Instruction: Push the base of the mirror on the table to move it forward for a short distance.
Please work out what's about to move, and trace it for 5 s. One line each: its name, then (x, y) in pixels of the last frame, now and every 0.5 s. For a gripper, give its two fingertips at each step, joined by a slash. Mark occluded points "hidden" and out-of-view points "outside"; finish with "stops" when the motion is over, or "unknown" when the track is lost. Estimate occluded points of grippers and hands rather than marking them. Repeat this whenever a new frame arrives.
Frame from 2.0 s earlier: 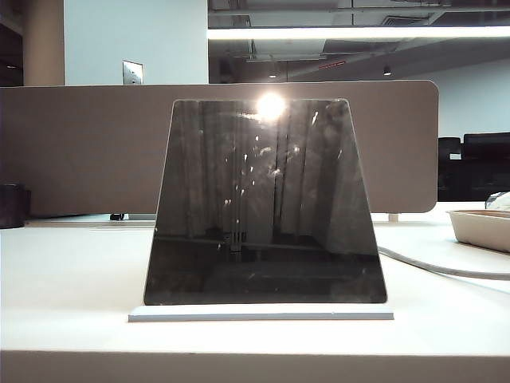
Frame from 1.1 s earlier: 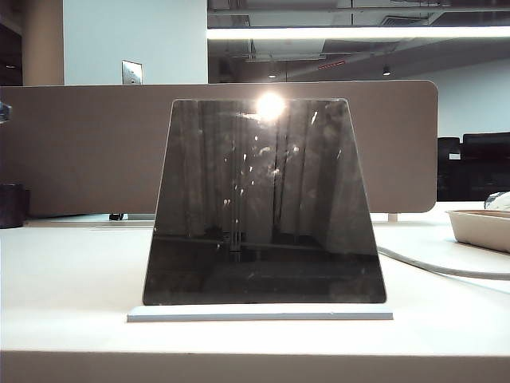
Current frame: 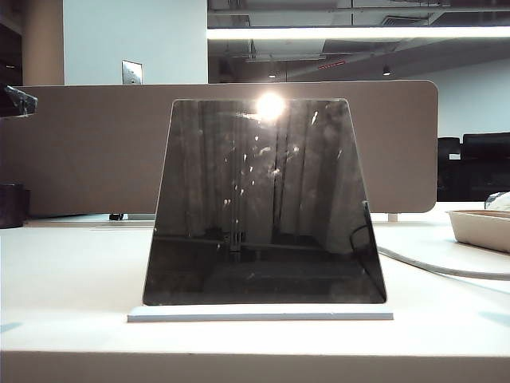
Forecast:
rectangular mirror with white base: (262, 212) (262, 212) (262, 212) (262, 212) (262, 212) (262, 212) (261, 212) (253, 207) (237, 202) (222, 198) (219, 196)
robot's right gripper: outside (340, 105)/(340, 105) (252, 281)/(252, 281) (291, 288)/(291, 288) (306, 323)/(306, 323) (308, 319)/(308, 319) (309, 317)/(309, 317) (294, 299)/(294, 299) (267, 285)/(267, 285) (239, 271)/(239, 271) (233, 262)/(233, 262)

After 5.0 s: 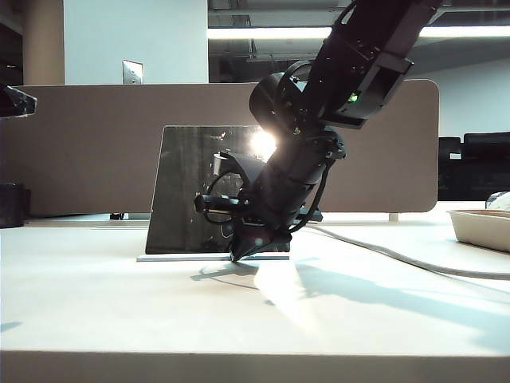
robot's left gripper: (36, 105)/(36, 105) (36, 105)/(36, 105) (36, 105)/(36, 105) (22, 110)/(22, 110) outside outside stops
robot's right gripper: (233, 262)/(233, 262) (227, 257)/(227, 257) (222, 258)/(222, 258) (194, 157)/(194, 157) outside outside outside outside outside outside outside

